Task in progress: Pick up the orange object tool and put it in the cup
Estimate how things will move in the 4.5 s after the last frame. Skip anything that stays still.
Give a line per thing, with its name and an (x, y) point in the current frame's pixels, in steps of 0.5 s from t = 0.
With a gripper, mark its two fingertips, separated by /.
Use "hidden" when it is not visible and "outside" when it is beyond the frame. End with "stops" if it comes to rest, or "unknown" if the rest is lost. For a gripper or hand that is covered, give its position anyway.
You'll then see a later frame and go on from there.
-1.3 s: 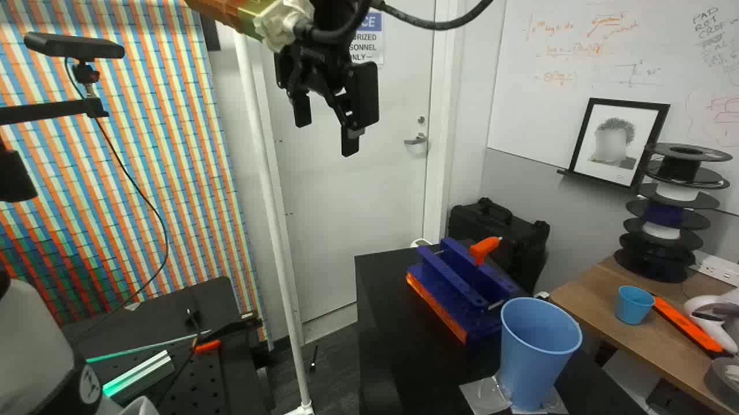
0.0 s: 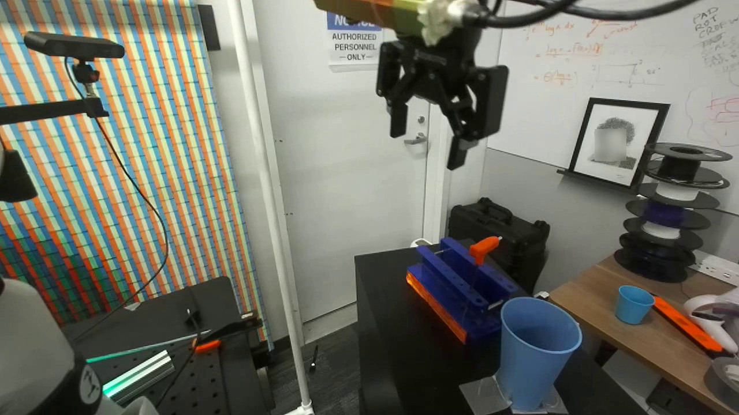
orange T-handle hex key: (479, 261) (479, 261) (479, 261) (481, 262) (482, 264) (482, 251) (490, 201) (527, 212) (535, 250) (523, 288)
gripper: (455, 169)/(401, 142) (512, 227)/(458, 198) (500, 249)/(453, 223) (513, 268)/(474, 247) (505, 257)/(487, 249) (499, 244)/(488, 240) (509, 181)/(497, 178) (557, 184)/(541, 180) (574, 235)/(557, 230) (559, 254)/(529, 241)

